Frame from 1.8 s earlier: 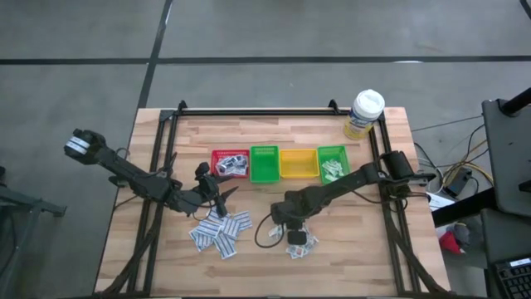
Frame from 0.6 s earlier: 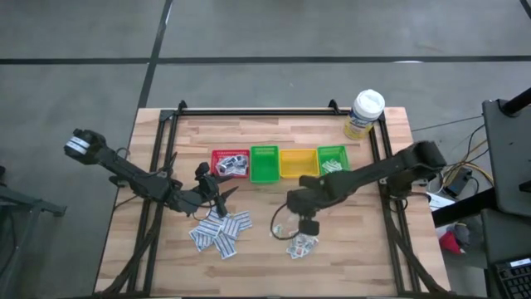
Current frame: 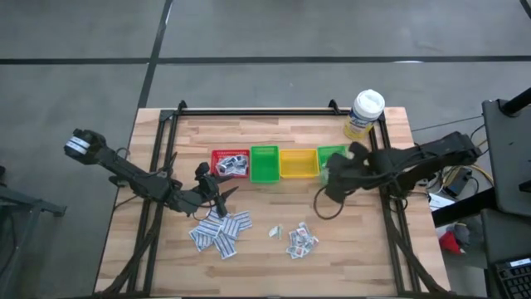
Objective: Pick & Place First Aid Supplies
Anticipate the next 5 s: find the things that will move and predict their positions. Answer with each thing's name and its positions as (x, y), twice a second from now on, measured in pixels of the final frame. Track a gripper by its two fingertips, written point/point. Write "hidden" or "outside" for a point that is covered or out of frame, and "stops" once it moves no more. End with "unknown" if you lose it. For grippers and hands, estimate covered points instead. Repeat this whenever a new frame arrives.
small white and green packet: (324, 177) (329, 173) (333, 169) (332, 167) (331, 166) (331, 165) (331, 165) (331, 165) (331, 165) hidden hidden
robot's right gripper: (333, 170)/(333, 170) (347, 161)/(347, 161) (350, 157)/(350, 157) (345, 156)/(345, 156) (342, 154)/(341, 154) (338, 159)/(338, 159) (336, 164)/(336, 164) (336, 163)/(336, 163) (336, 163)/(336, 162) (339, 163)/(339, 158) (322, 185)/(322, 181)

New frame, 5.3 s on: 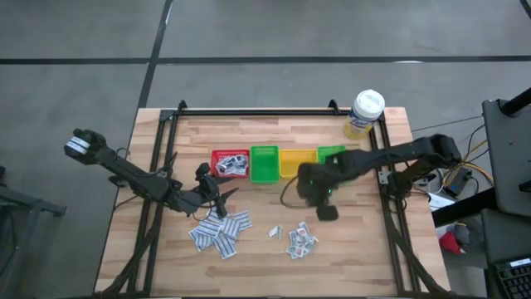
robot's right gripper: (309, 207)/(308, 203) (291, 219)/(290, 216) (282, 224)/(282, 221) (281, 224)/(281, 221) (279, 226)/(278, 223) (280, 225)/(280, 222) (280, 225)/(280, 223) (280, 227)/(280, 224) (279, 227)/(279, 224) (280, 226)/(280, 225) (281, 223)/(281, 223)

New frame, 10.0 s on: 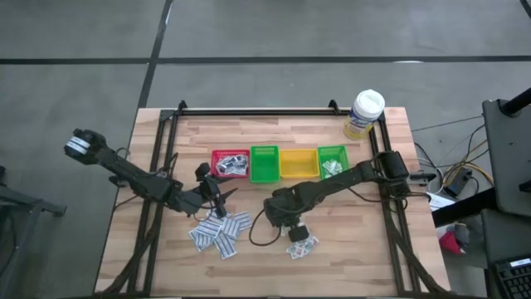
robot's right gripper: (284, 222)/(284, 222) (283, 224)/(282, 223) (283, 224)/(282, 223) (282, 220)/(282, 220) (285, 219)/(285, 219) (309, 202)/(309, 202) (329, 178)/(329, 178) (344, 156)/(344, 156) (341, 163)/(341, 163) (339, 167)/(339, 167) (335, 167)/(338, 166)

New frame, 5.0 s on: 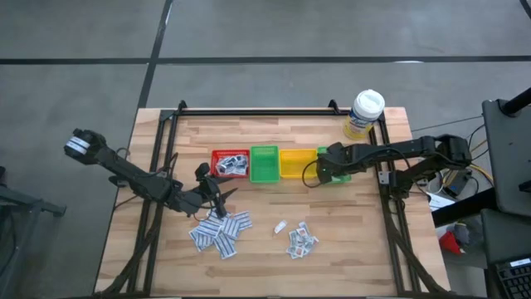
robot's right gripper: (335, 167)/(338, 166) (326, 166)/(329, 165) (305, 192)/(306, 189) (294, 222)/(294, 218) (289, 229)/(289, 220) (285, 226)/(286, 217) (284, 221)/(286, 214) (285, 219)/(287, 214) (290, 215)/(290, 215) (297, 211)/(297, 211) (309, 199)/(309, 199)

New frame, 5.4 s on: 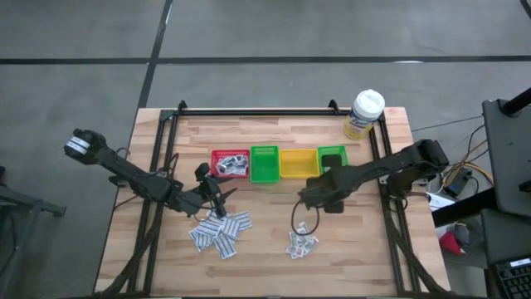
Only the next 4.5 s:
robot's right gripper: (329, 181)/(329, 180) (336, 168)/(336, 168) (335, 157)/(335, 157) (334, 161)/(334, 161) (334, 164)/(334, 164) (333, 164)/(333, 163) (333, 156)/(332, 150) (324, 164)/(324, 157) (315, 189)/(314, 183) (326, 197)/(325, 191)

